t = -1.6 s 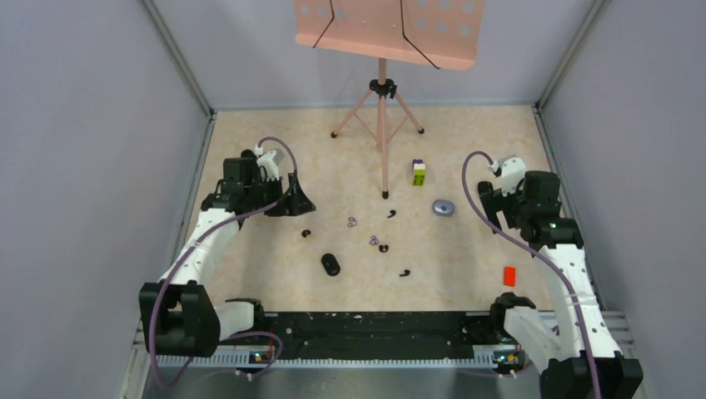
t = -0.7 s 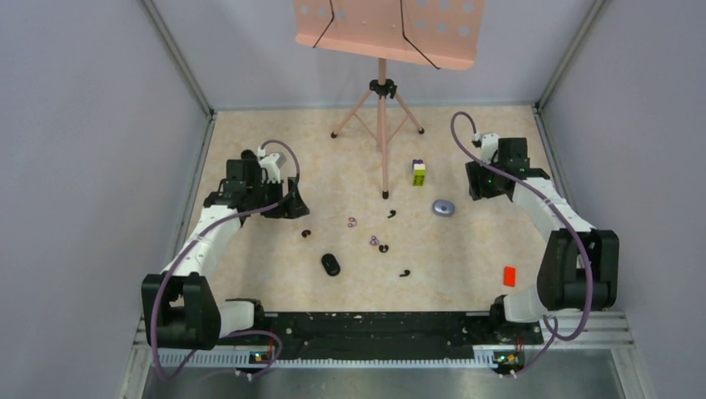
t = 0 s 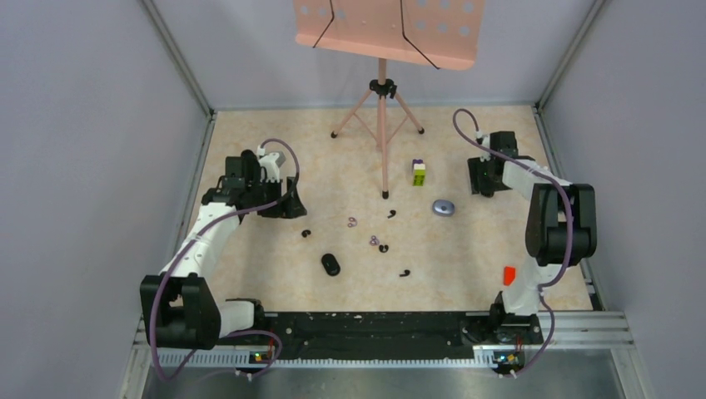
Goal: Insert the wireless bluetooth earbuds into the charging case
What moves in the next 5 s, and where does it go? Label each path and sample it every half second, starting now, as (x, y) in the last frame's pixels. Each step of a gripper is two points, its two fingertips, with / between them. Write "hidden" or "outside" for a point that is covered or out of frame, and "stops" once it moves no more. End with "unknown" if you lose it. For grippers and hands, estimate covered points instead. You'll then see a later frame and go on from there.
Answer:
black charging case: (485, 190) (485, 193) (478, 206) (458, 234) (450, 244) (450, 244) (450, 244) (450, 244) (450, 244) (443, 240) (403, 208)
robot's left gripper: (285, 211)/(305, 212) (284, 211)/(304, 212) (284, 210)/(304, 211) (283, 211)/(303, 213) (280, 210)/(301, 213) (278, 210)/(299, 214) (278, 209)/(298, 213) (277, 208)/(298, 210) (277, 207)/(298, 209) (286, 203)/(305, 207) (341, 186)/(341, 217)
robot's right gripper: (476, 192)/(495, 189) (478, 192)/(492, 191) (476, 199)/(490, 201) (441, 234)/(468, 241) (447, 221)/(464, 208) (455, 214)/(464, 201) (449, 232)/(471, 230) (443, 250)/(465, 251) (436, 246)/(457, 247) (441, 245)/(453, 244) (400, 221)/(401, 209)

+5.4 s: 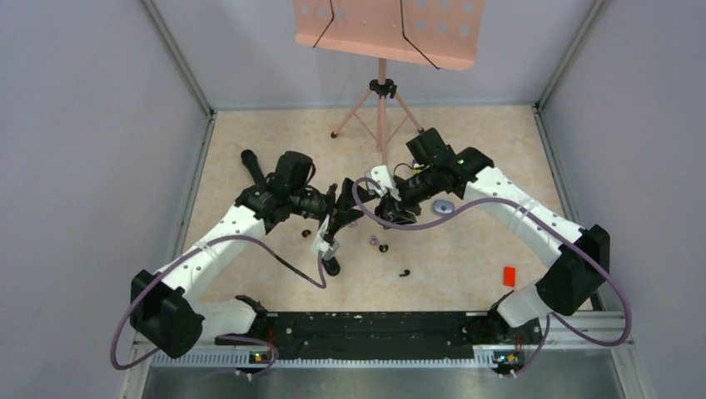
black charging case: (384, 209) (377, 209) (380, 201) (385, 191) (381, 189) (378, 190) (377, 191) (376, 193) (378, 188) (370, 181) (343, 175)
robot's left gripper: (374, 198)/(364, 214) (381, 208)/(371, 220) (376, 217)/(375, 218) (371, 184)/(372, 189) (372, 185)/(373, 190) (370, 184)/(374, 199) (376, 191)/(379, 204) (380, 195)/(380, 197) (377, 188)/(378, 194) (374, 187)/(375, 192) (339, 179)/(342, 184)
robot's right gripper: (384, 225)/(380, 210) (379, 224)/(375, 210) (383, 225)/(378, 200) (388, 188)/(391, 165) (383, 194)/(383, 179) (384, 191)/(384, 188) (386, 193)/(386, 189) (386, 193)/(386, 190) (384, 171)/(387, 163) (386, 166)/(392, 154) (420, 232)/(426, 226)

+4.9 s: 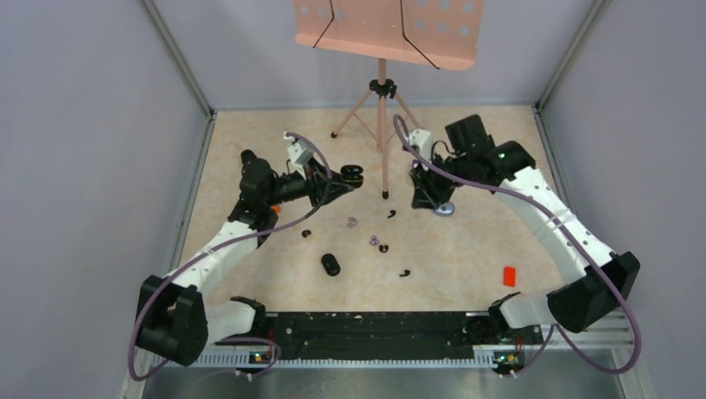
black charging case: (351, 174) (325, 178) (313, 181) (311, 182) (309, 183) (310, 185) (324, 184) (350, 186) (361, 183) (362, 177) (362, 176)
black earbud: (405, 273) (405, 273) (405, 273) (405, 273) (405, 273) (405, 270) (403, 226) (394, 174) hidden hidden hidden
robot's left gripper: (351, 181)/(354, 185) (322, 186)/(326, 190) (313, 189)/(317, 191) (310, 190)/(315, 192) (308, 191)/(313, 194) (308, 192)/(313, 194) (322, 196)/(325, 200) (352, 191)/(354, 197) (361, 189)/(362, 195) (362, 183)/(363, 189) (363, 181)/(364, 187)
robot's right gripper: (413, 204)/(419, 196) (417, 255)/(425, 252) (403, 270)/(413, 268) (404, 268)/(413, 266) (404, 272)/(413, 270) (407, 274)/(411, 273) (398, 225)/(401, 222) (401, 159)/(403, 154) (370, 166)/(371, 161) (358, 169)/(358, 165) (357, 170)/(358, 166)

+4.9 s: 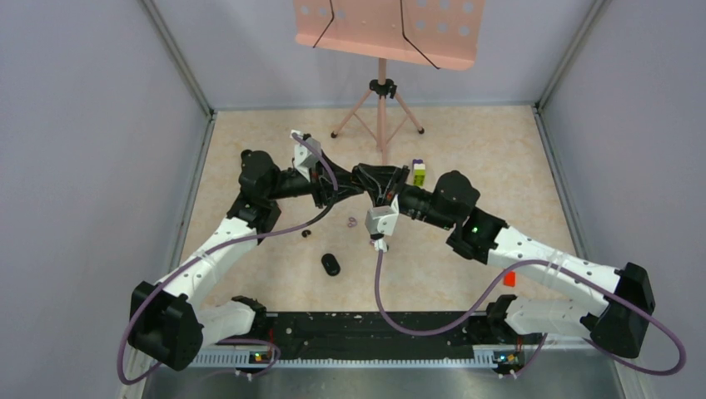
black charging case: (362, 176) (362, 176) (360, 174) (352, 174) (337, 179) (329, 180) (327, 178) (325, 177) (318, 174) (313, 169) (311, 168)
black earbud: hidden hidden hidden (370, 171) hidden hidden hidden (418, 272) stops
robot's left gripper: (363, 181)/(364, 187) (362, 180)/(364, 186) (361, 178)/(362, 184) (353, 178)/(355, 184) (333, 188)/(336, 192) (329, 187)/(333, 190) (328, 186)/(332, 189) (325, 183)/(329, 186) (318, 180)/(323, 183) (312, 175)/(317, 178) (310, 174)/(315, 177)
robot's right gripper: (357, 170)/(358, 166) (357, 170)/(358, 167) (360, 171)/(360, 168) (367, 168)/(368, 165) (412, 229)/(413, 226) (418, 262)/(418, 259) (416, 272)/(417, 259) (406, 252)/(411, 241) (413, 253)/(422, 249) (417, 272)/(427, 269) (417, 272)/(424, 270)

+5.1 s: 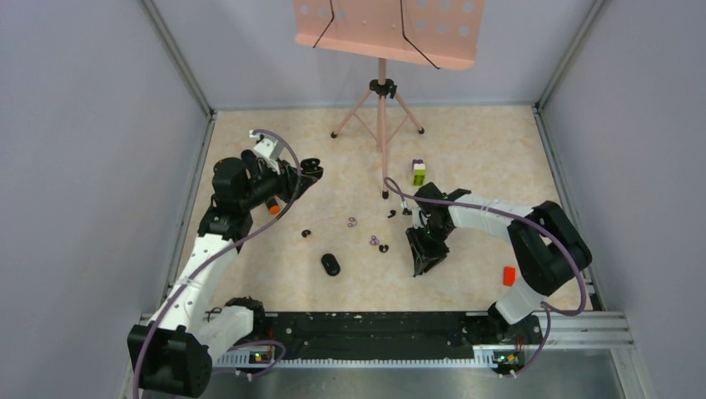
black charging case: (311, 168) (311, 169) (328, 174) (349, 179) (359, 180) hidden hidden hidden hidden hidden (358, 227)
robot's left gripper: (310, 174)/(315, 177) (310, 175)/(314, 178) (320, 183)/(324, 186) (351, 190)/(354, 194) (358, 183)/(361, 188) (359, 181)/(361, 186) (359, 182)/(361, 187) (358, 181)/(361, 186) (358, 182)/(360, 187) (357, 187)/(359, 193) (353, 239)/(354, 245)
robot's right gripper: (417, 272)/(424, 270) (419, 272)/(420, 272) (420, 229)/(421, 229) (391, 175)/(392, 173) (371, 161)/(371, 160) (359, 166)/(359, 165) (357, 169)/(357, 168) (356, 173)/(357, 171) (362, 178)/(363, 177) (380, 175)/(381, 172) (432, 181)/(435, 179)

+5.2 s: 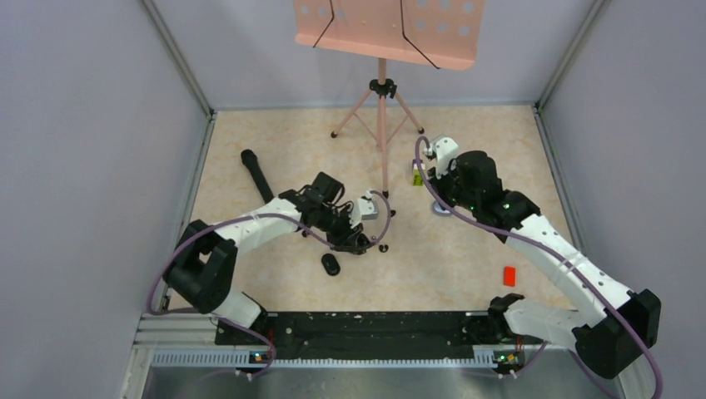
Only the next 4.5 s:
black charging case: (360, 242) (349, 232) (321, 210) (305, 199) (298, 196) (296, 194) (299, 192) (336, 186) (364, 181) (367, 179)
robot's left gripper: (355, 245)/(356, 250) (350, 235)/(352, 240) (320, 213)/(324, 216) (294, 200)/(299, 201) (295, 200)/(300, 201) (294, 200)/(299, 201) (297, 198)/(302, 200) (334, 202)/(338, 204) (364, 187)/(366, 192) (366, 185)/(368, 190)
robot's right gripper: (432, 188)/(434, 186) (418, 206)/(425, 199) (397, 224)/(399, 216) (383, 208)/(390, 197) (392, 208)/(401, 203) (393, 212)/(398, 210) (396, 210)/(397, 210) (400, 166)/(401, 165) (385, 172)/(385, 171) (374, 174)/(374, 172)

